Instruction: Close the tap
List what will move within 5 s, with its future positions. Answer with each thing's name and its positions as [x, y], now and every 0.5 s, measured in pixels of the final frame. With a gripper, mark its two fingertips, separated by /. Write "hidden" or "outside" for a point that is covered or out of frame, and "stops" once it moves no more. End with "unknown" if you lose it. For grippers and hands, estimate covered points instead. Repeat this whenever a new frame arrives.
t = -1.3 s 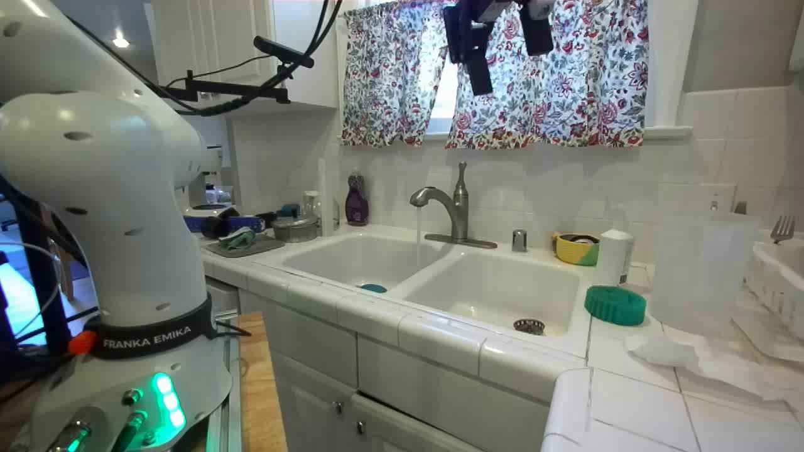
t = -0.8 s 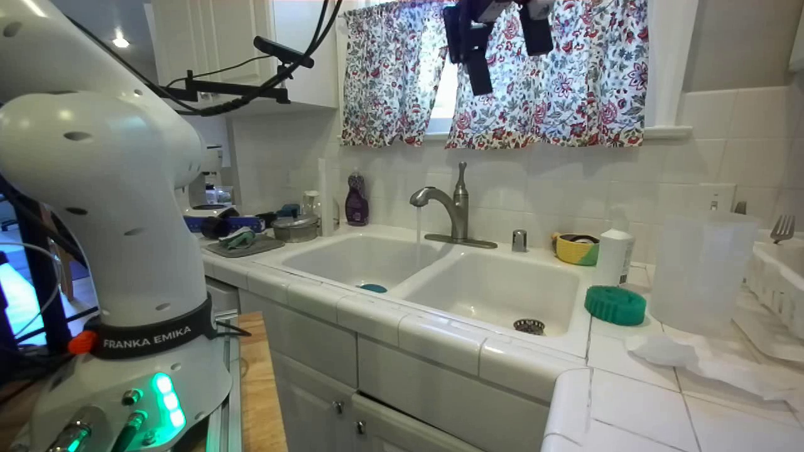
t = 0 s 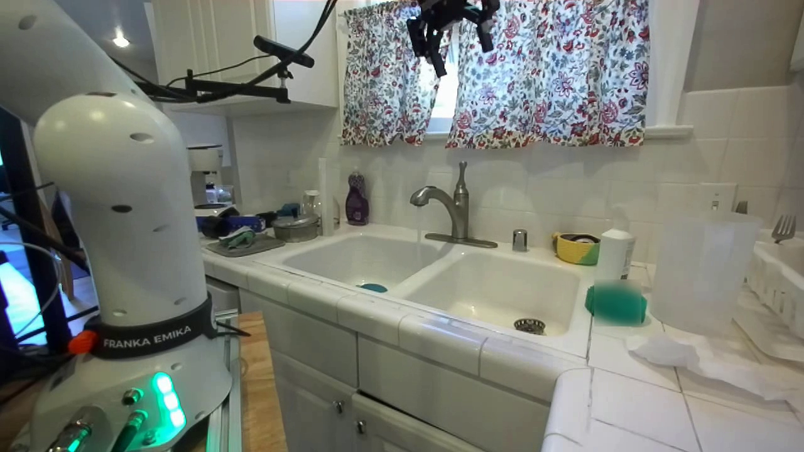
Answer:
gripper: [490, 52]/[447, 76] [477, 79]/[443, 89] [460, 107]/[447, 110] [452, 113]/[451, 113] [451, 117]/[450, 117] [450, 123]/[450, 123] [447, 138]/[447, 138] [451, 144]/[451, 144] [455, 150]/[455, 150] [458, 154]/[458, 154] [462, 158]/[462, 158]

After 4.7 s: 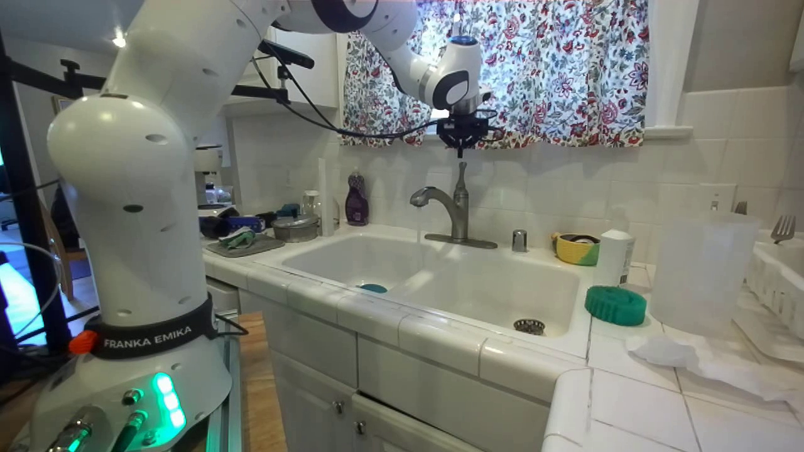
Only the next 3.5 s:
gripper: [460, 156]/[460, 156] [462, 160]/[462, 160] [463, 160]/[463, 160] [465, 170]/[465, 170] [465, 169]/[464, 169] [463, 149]/[460, 149] [457, 135]/[438, 133] [446, 124]/[418, 121]

